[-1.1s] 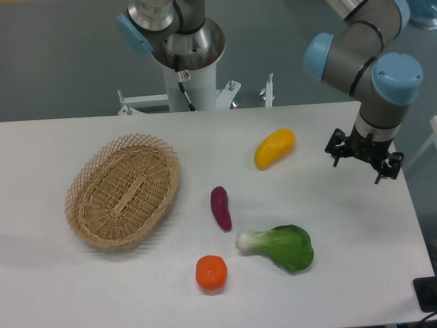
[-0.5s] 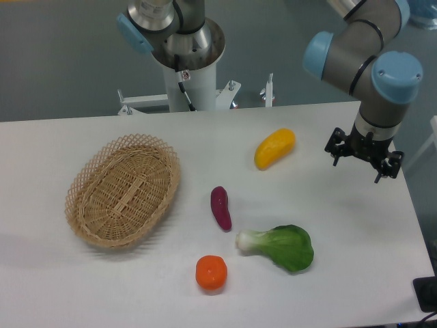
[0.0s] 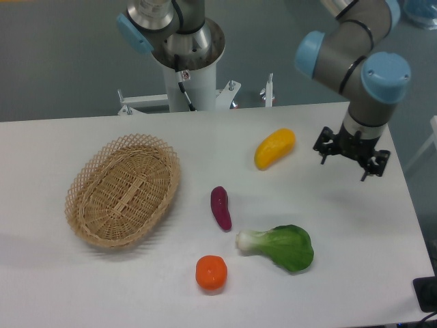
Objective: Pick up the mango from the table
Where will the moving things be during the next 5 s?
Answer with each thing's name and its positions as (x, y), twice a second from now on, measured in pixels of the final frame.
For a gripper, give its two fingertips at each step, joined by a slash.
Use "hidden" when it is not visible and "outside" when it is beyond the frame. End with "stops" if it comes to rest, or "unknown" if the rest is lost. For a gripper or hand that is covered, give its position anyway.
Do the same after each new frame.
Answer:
yellow mango: (274, 148) (274, 148) (274, 148) (274, 148) (274, 149) (274, 151) (280, 154) (292, 166) (300, 173) (302, 178) (305, 178)
gripper: (360, 175)/(323, 160) (309, 158)/(277, 142) (298, 150)/(270, 130) (290, 148)/(264, 128) (288, 154)/(262, 134) (279, 150)/(271, 143) (287, 153)/(278, 147) (297, 166)/(288, 160) (309, 173)/(296, 165) (312, 176)/(299, 169) (315, 175)/(303, 169)

